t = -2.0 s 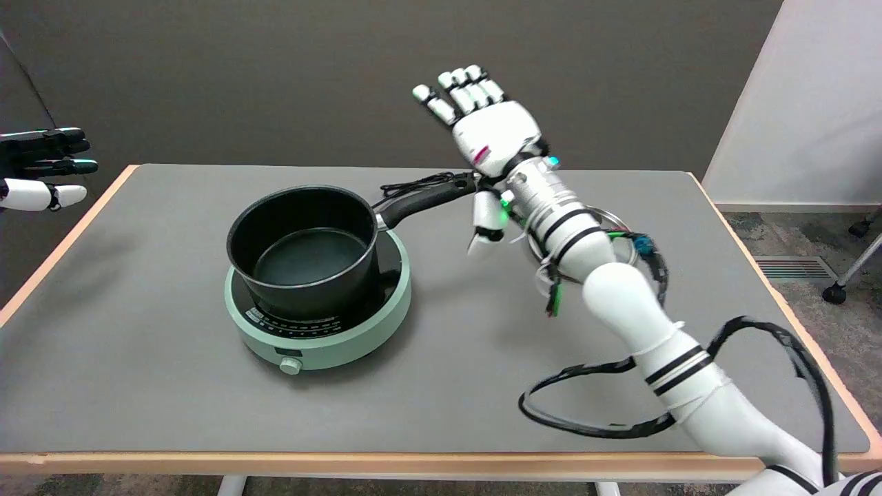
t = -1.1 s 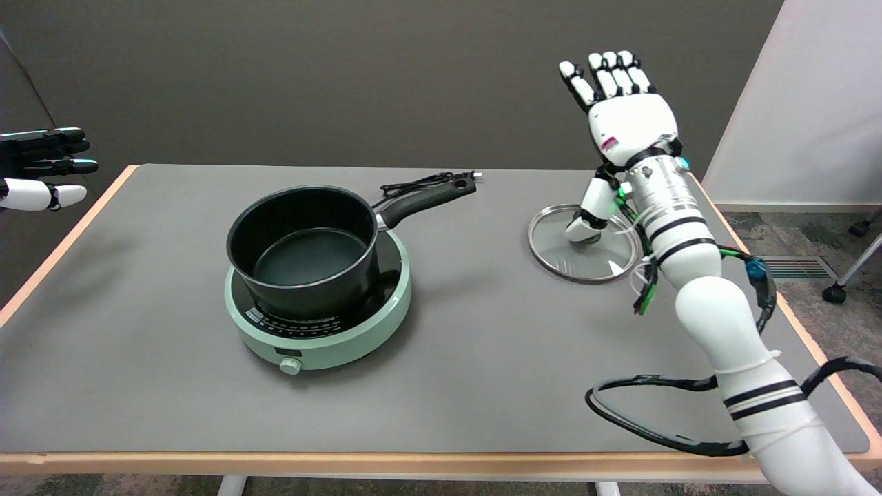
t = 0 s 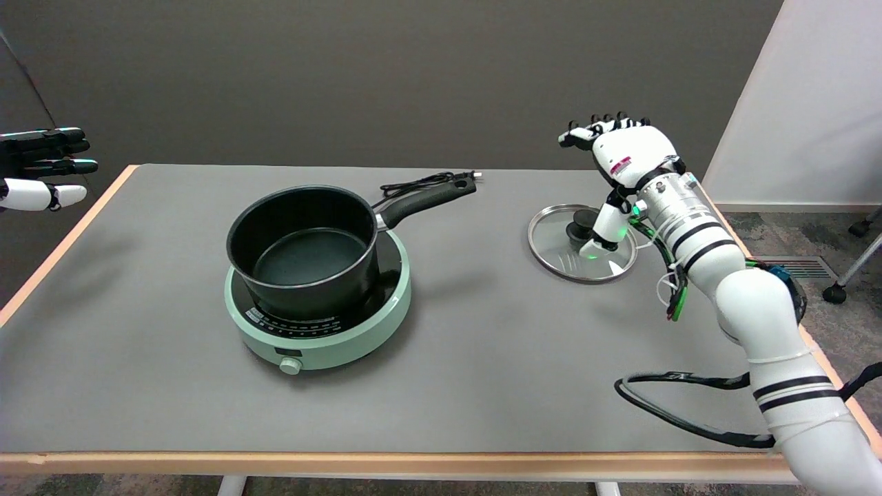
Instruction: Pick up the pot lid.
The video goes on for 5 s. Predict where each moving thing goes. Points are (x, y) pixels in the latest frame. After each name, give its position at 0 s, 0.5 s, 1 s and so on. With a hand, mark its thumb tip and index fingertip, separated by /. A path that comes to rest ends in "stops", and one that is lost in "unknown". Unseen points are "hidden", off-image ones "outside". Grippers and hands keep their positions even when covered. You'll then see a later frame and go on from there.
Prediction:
right robot hand: (583, 254)/(561, 142) (588, 218)/(576, 148) (588, 214)/(583, 148) (587, 218)/(588, 147) (572, 230)/(576, 158) (568, 244)/(570, 174) (571, 257)/(567, 191) (576, 262)/(568, 203) (578, 261)/(571, 208) (579, 261)/(574, 213) (581, 260)/(577, 218)

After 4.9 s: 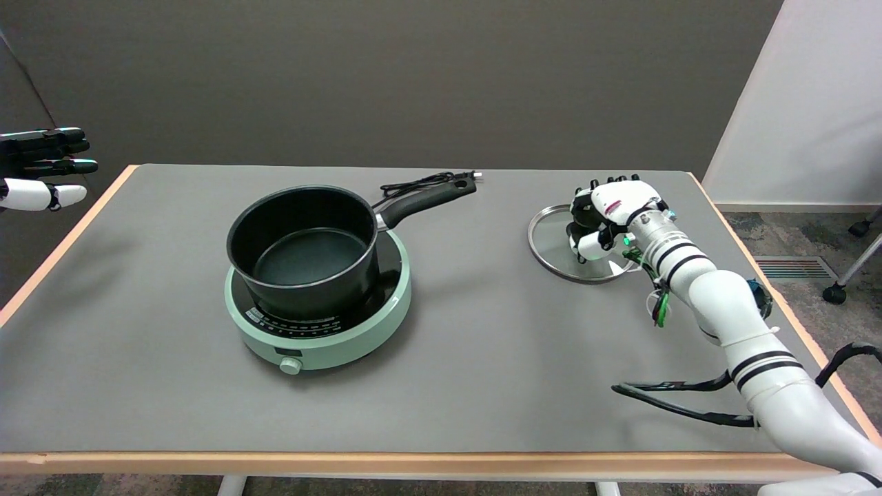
glass pot lid with black knob: (583, 242) (592, 242) (599, 244) stops
right robot hand: (580, 260)/(576, 218) (585, 260)/(581, 220) (583, 253)/(577, 207) (581, 244)/(572, 193) (592, 254)/(582, 195) (609, 261)/(600, 200) (615, 260)/(604, 203) (609, 260)/(597, 203) (611, 262)/(597, 208) (613, 263)/(597, 214) (609, 260)/(597, 219)

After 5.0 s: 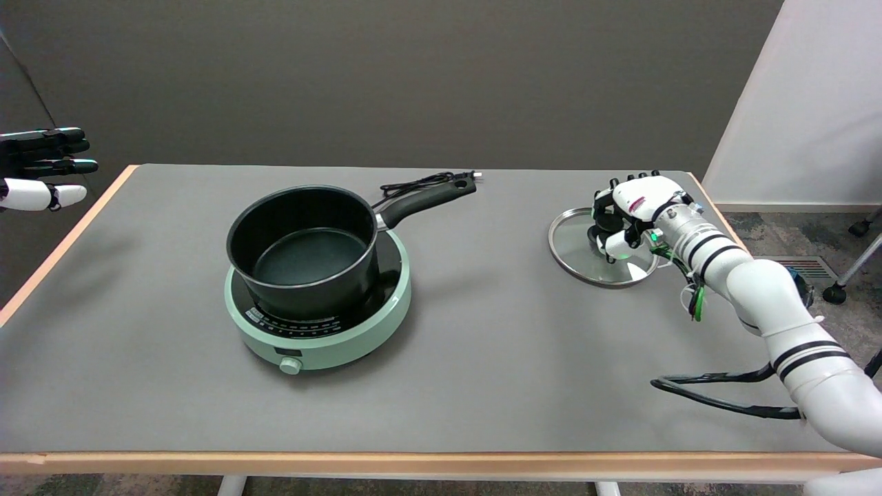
glass pot lid with black knob: (604, 245) (604, 245) (605, 244) (605, 244) (605, 244) (605, 244) (606, 244) (607, 244) (607, 239) (604, 227) (601, 215)
right robot hand: (609, 260)/(597, 219) (609, 260)/(597, 219) (616, 259)/(599, 218) (619, 259)/(599, 218) (619, 260)/(602, 219) (619, 260)/(604, 220) (619, 260)/(604, 220) (619, 259)/(604, 220) (620, 256)/(603, 216) (623, 247)/(600, 206) (625, 239)/(597, 196)

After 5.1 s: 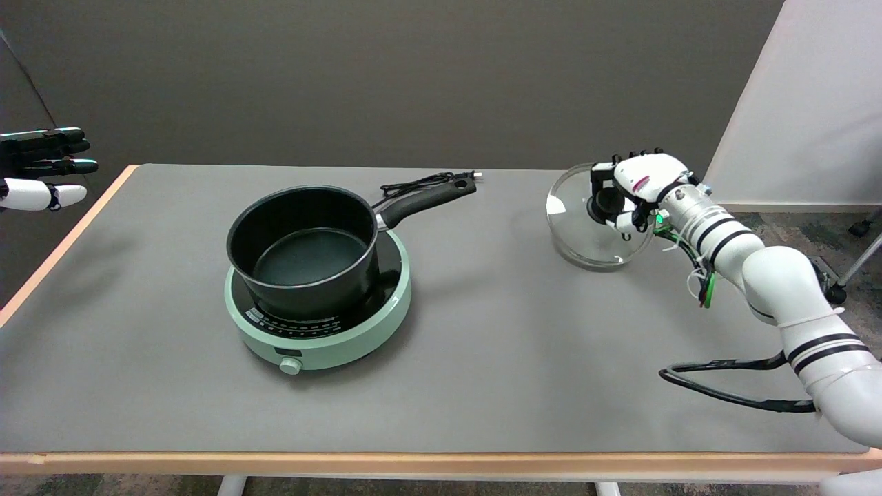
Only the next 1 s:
glass pot lid with black knob: (601, 212) (591, 190) (576, 142)
right robot hand: (626, 237)/(597, 194) (620, 218)/(588, 171) (611, 172)/(577, 120)

